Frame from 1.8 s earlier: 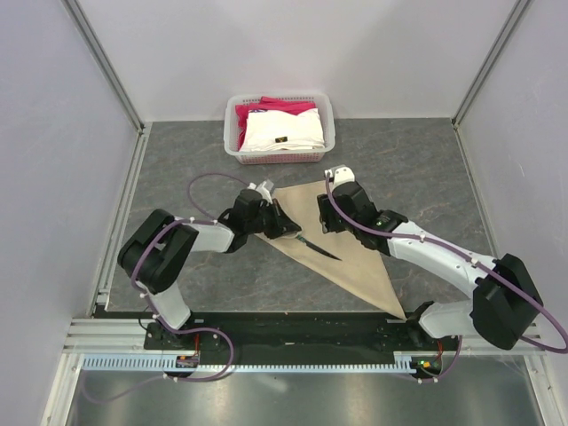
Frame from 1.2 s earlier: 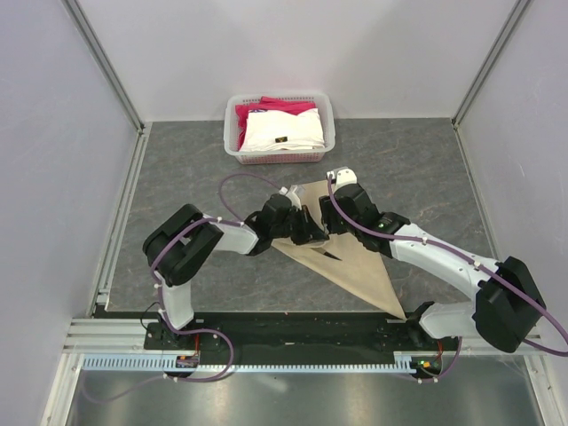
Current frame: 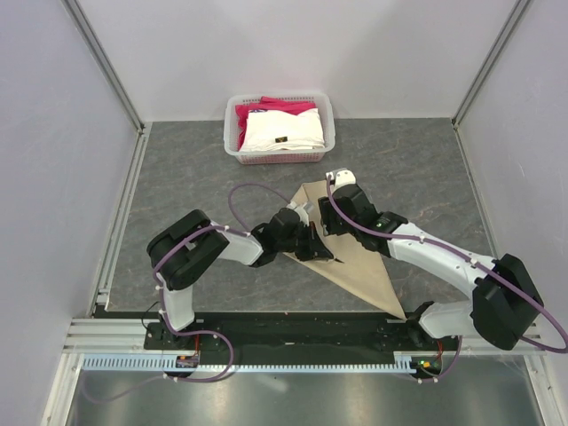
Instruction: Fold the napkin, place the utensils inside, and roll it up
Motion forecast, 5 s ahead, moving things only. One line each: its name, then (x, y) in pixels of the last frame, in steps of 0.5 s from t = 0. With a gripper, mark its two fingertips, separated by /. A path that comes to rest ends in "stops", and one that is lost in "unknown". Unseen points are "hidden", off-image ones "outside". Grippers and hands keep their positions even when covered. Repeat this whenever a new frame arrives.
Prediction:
beige cloth napkin: (335, 241) (335, 241) (335, 241) (335, 241) (335, 241) (333, 241) (329, 241) (287, 235) (267, 231) stops
dark table knife: (315, 247) (315, 247) (315, 247) (315, 247) (315, 247) (313, 246) (309, 245) (267, 241) (248, 239) stops
robot's left gripper: (333, 256)/(333, 256) (330, 258)/(333, 258) (314, 245)/(330, 245) (263, 231)/(282, 227) (261, 234)/(271, 232) (269, 236)/(273, 235) (268, 235)/(268, 235) (224, 230)/(224, 230) (195, 237)/(205, 228) (190, 205)/(212, 191) (188, 206)/(213, 195)
robot's right gripper: (322, 221)/(338, 217) (322, 223)/(338, 218) (323, 222)/(339, 217) (323, 222)/(340, 218) (324, 223)/(340, 218) (324, 223)/(340, 219) (324, 223)/(341, 219) (317, 232)/(333, 227) (311, 252)/(327, 247) (331, 289)/(346, 289) (329, 293)/(343, 294)

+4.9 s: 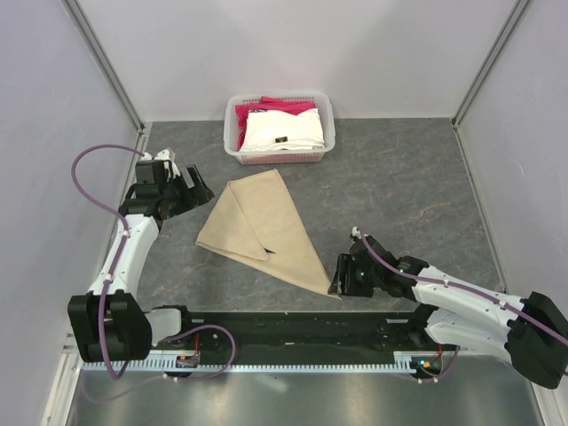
beige cloth napkin: (264, 231) (264, 231) (264, 231) (264, 231) (264, 231) (264, 231) (264, 231) (263, 229) (260, 227) (256, 223) (251, 221)
robot's right gripper: (329, 292)/(344, 293) (329, 295)/(343, 297) (327, 294)/(342, 297) (329, 293)/(343, 298) (330, 292)/(343, 297) (333, 293)/(340, 296) (334, 293)/(338, 293) (335, 288)/(335, 288) (310, 262)/(310, 262) (255, 245)/(255, 245) (227, 238)/(227, 238)

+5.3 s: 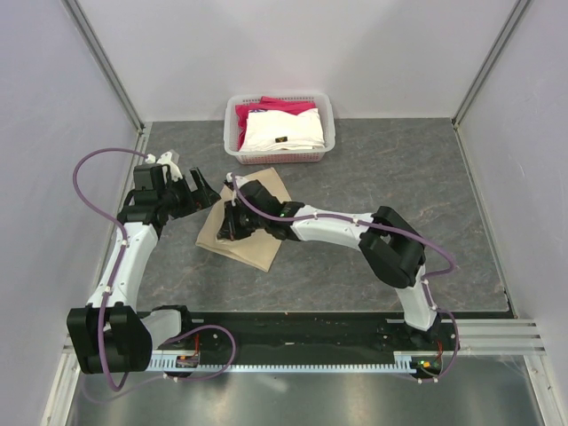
robot's left gripper: (195, 206)/(219, 196) (195, 206)/(219, 196) (194, 206)/(218, 196) (191, 208)/(215, 198) (196, 237)/(214, 226) (201, 243)/(213, 236) (203, 242)/(214, 235) (205, 240)/(211, 237) (209, 237)/(209, 237) stops
robot's right gripper: (219, 236)/(219, 236) (216, 239)/(216, 239) (209, 241)/(217, 238) (226, 237)/(240, 231) (275, 243)/(288, 242) (270, 239)/(282, 237) (270, 240)/(282, 239) (270, 241)/(282, 240) (272, 243)/(284, 243) (272, 249)/(283, 250) (267, 256)/(274, 257)

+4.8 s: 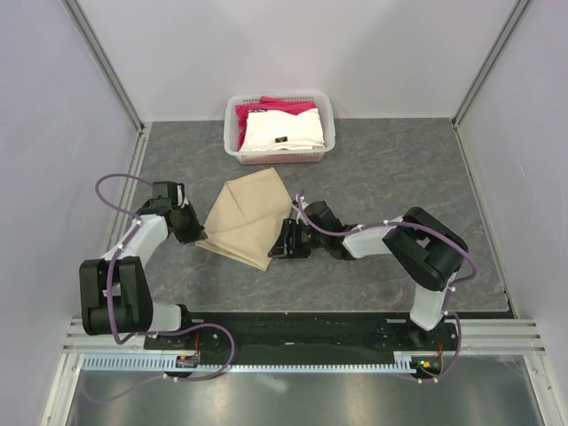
beige cloth napkin: (248, 220) (248, 220) (249, 217) (274, 225) stops
robot's left gripper: (205, 236)/(205, 236) (200, 238)/(210, 232) (193, 231)/(213, 220) (222, 240)/(243, 232) (228, 262)/(249, 253) (230, 261)/(248, 253) (223, 260)/(241, 251) (229, 258)/(237, 253) (235, 256)/(235, 256) stops
robot's right gripper: (269, 255)/(279, 256) (270, 257)/(271, 258) (275, 254)/(275, 254) (311, 257)/(311, 257) (309, 259)/(309, 259) (305, 260)/(307, 260) (304, 260)/(307, 260) (304, 260)/(312, 259) (300, 253)/(309, 249) (268, 257)/(278, 243) (257, 275)/(265, 257)

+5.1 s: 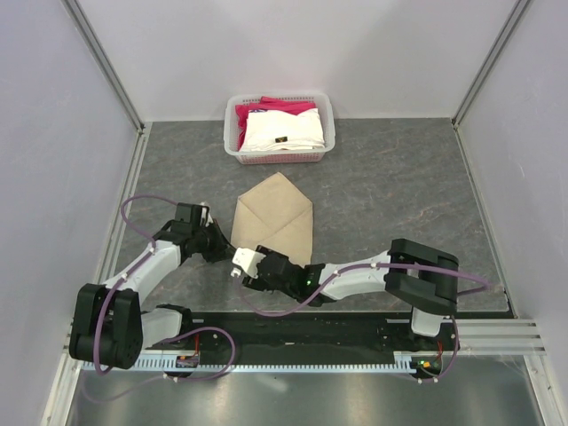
robot's left gripper: (237, 253)/(237, 253) (237, 252)/(237, 252) (238, 253)/(238, 253) (225, 247)/(241, 237) (229, 253)/(245, 244) (239, 256)/(256, 250) (242, 258)/(260, 254) (243, 253)/(257, 250) (248, 253)/(248, 253) stops
robot's right gripper: (257, 275)/(264, 256) (255, 270)/(261, 254) (255, 262)/(256, 261) (260, 257)/(260, 257) (272, 258)/(272, 258) (272, 260)/(272, 260) (272, 258)/(272, 258) (272, 258)/(272, 258) (271, 257)/(271, 257) (278, 242)/(286, 230) (288, 270)/(295, 249)

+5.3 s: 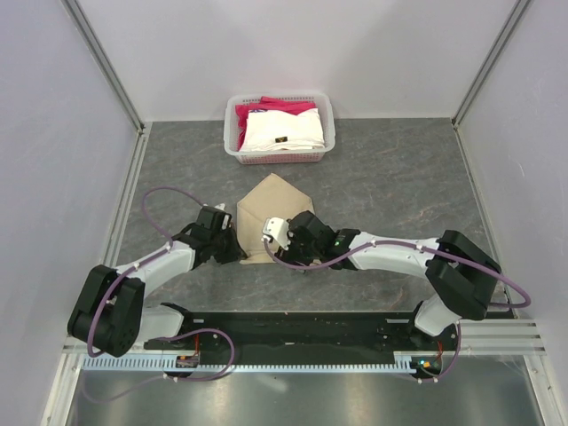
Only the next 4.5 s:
robot's right gripper: (288, 262)/(295, 242) (292, 267)/(298, 247) (304, 258)/(307, 252) (302, 265)/(302, 265) (299, 273)/(299, 273) (296, 262)/(302, 252) (293, 293)/(298, 282) (301, 277)/(307, 267) (303, 271)/(309, 262) (305, 261)/(312, 252)

